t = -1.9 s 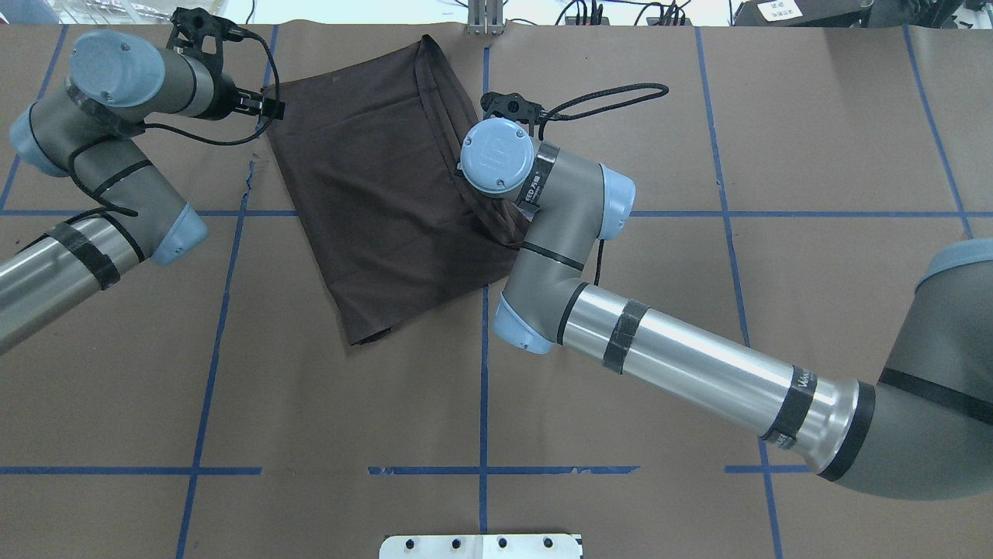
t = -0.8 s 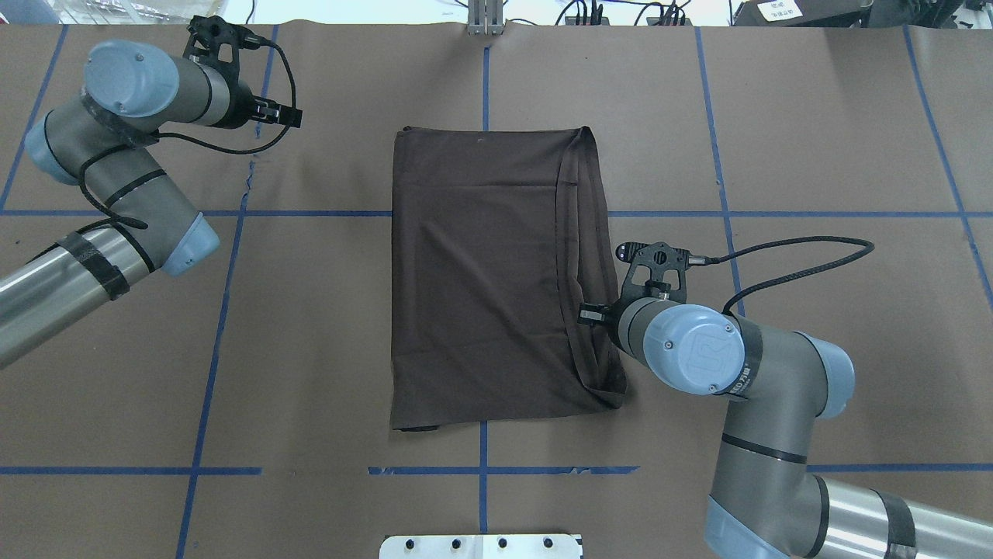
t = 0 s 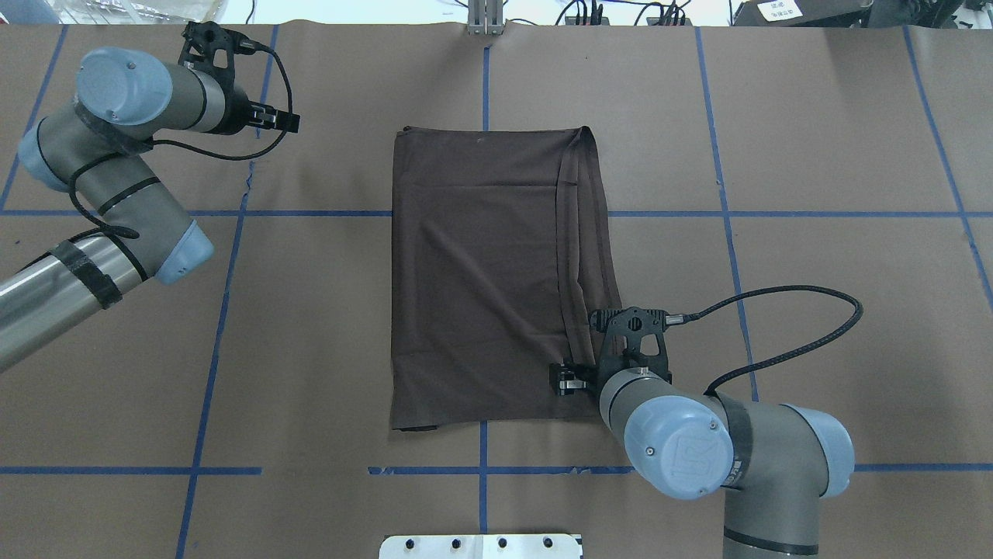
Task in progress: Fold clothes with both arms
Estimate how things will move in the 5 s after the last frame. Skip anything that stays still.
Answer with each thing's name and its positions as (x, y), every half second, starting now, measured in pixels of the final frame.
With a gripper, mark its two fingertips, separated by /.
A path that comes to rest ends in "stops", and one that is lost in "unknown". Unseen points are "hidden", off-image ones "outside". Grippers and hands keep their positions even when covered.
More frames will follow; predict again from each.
robot's left gripper: (243, 110)/(293, 123) (238, 116)/(288, 129) (237, 117)/(288, 130) (238, 118)/(288, 131) (239, 120)/(289, 133) (240, 120)/(290, 133) (245, 120)/(295, 132) (318, 194)/(366, 192) (397, 330)/(430, 318) (396, 396)/(424, 385) (395, 415)/(424, 404)
robot's right gripper: (569, 362)/(623, 362) (572, 378)/(608, 369) (580, 376)/(601, 370) (591, 372)/(591, 372) (617, 372)/(617, 372) (638, 378)/(638, 378) (607, 374)/(639, 372) (601, 336)/(658, 340) (618, 316)/(673, 325) stops

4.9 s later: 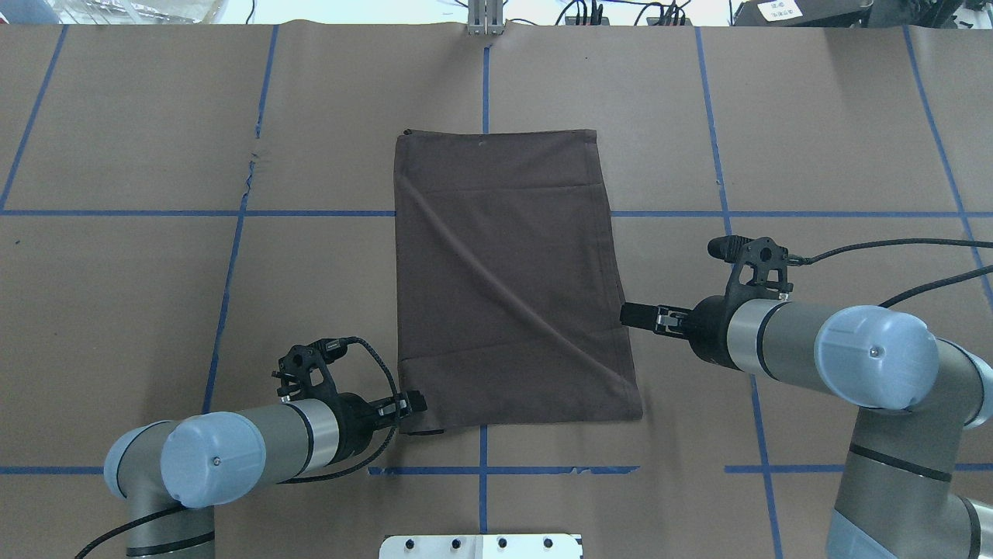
robot's left gripper: (395, 412)/(424, 401) (399, 421)/(425, 411) (414, 418)/(417, 417) stops
robot's right gripper: (624, 312)/(679, 322) (625, 312)/(679, 321) (625, 311)/(680, 321) (607, 309)/(656, 336) (584, 352)/(630, 379) (576, 372)/(622, 398) (568, 375)/(612, 400) (571, 381)/(611, 404) (581, 384)/(598, 395) (580, 382)/(585, 385) (569, 375)/(572, 377)

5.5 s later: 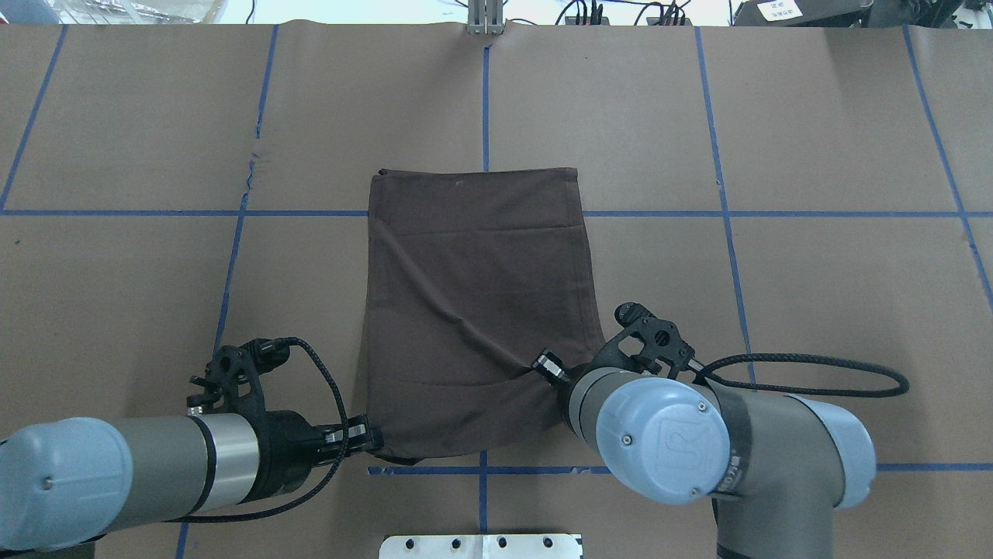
dark brown shirt: (482, 314) (481, 324) (480, 335) (479, 342) (479, 340) stops
robot's left gripper: (381, 436)/(382, 435) (356, 455)/(357, 455) (379, 420)/(380, 420) (381, 329)/(383, 329) (378, 287)/(379, 287) (384, 286)/(385, 286) (385, 281)/(386, 281) (381, 273)/(382, 272) (380, 272)/(381, 272) (379, 272)/(381, 272) (369, 269)/(393, 266)
robot's right gripper: (564, 382)/(567, 384) (577, 444)/(580, 447) (570, 414)/(573, 417) (554, 344)/(557, 346) (538, 311)/(541, 313) (535, 310)/(538, 312) (538, 306)/(541, 308) (538, 292)/(541, 294) (539, 288)/(541, 290) (541, 284)/(544, 286) (531, 280)/(551, 291)

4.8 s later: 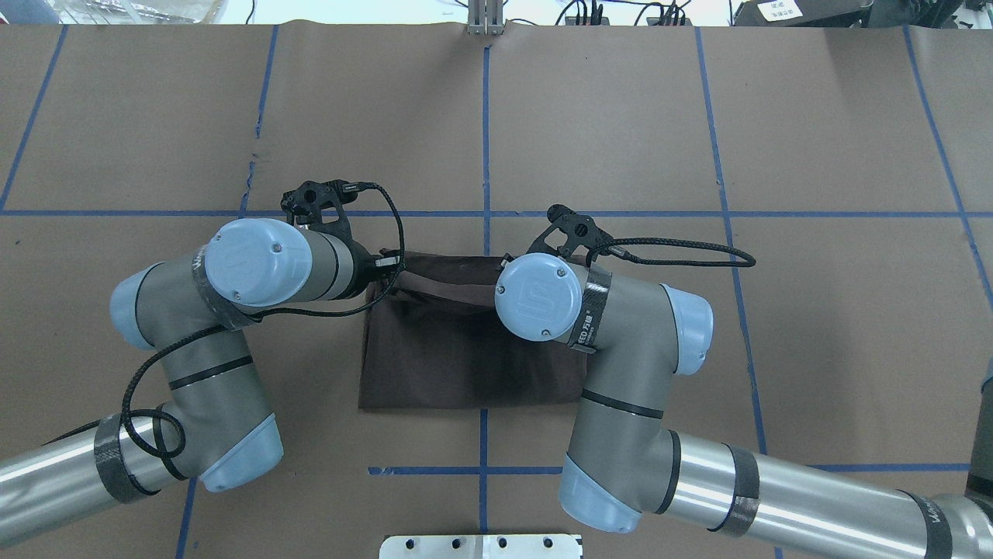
robot's left gripper: (377, 272)/(384, 271) (351, 263)/(400, 258) (345, 260)/(401, 256) (345, 261)/(401, 257) (345, 262)/(401, 258) (351, 267)/(406, 263) (355, 269)/(409, 265) (344, 248)/(397, 246) (316, 204)/(370, 205) (323, 199)/(378, 200) (278, 216)/(336, 221)
robot's right gripper: (540, 283)/(547, 288) (508, 280)/(549, 301) (486, 310)/(542, 329) (506, 292)/(560, 305) (558, 220)/(610, 229) (568, 161)/(621, 175) (565, 156)/(619, 172) (569, 159)/(623, 174) (571, 160)/(625, 175) (577, 172)/(632, 186) (668, 199)/(729, 204)

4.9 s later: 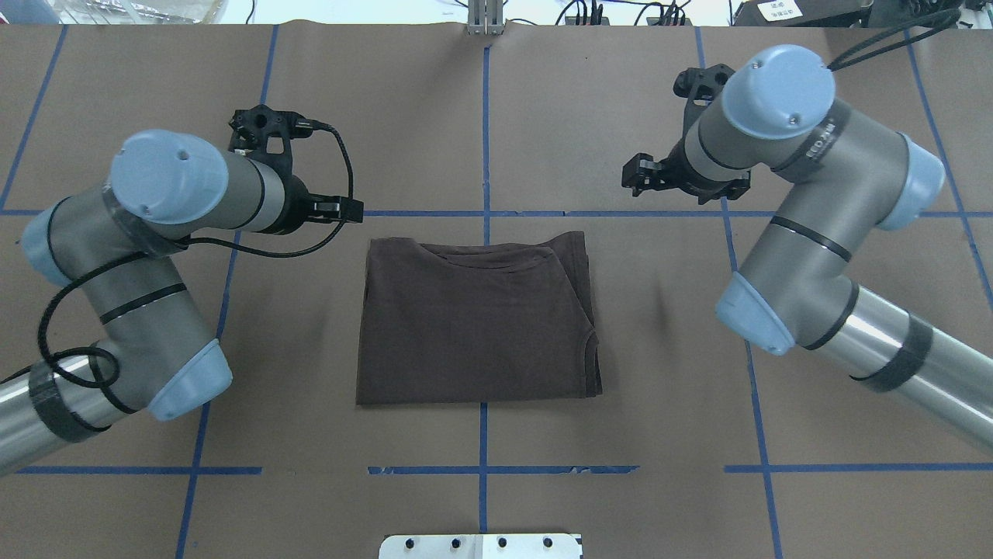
robot's left gripper: (293, 212)/(351, 216) (170, 217)/(230, 233) outside/(12, 231) outside outside outside outside stops
robot's right gripper: (641, 191)/(701, 198) (834, 222)/(900, 217) outside outside outside outside outside stops

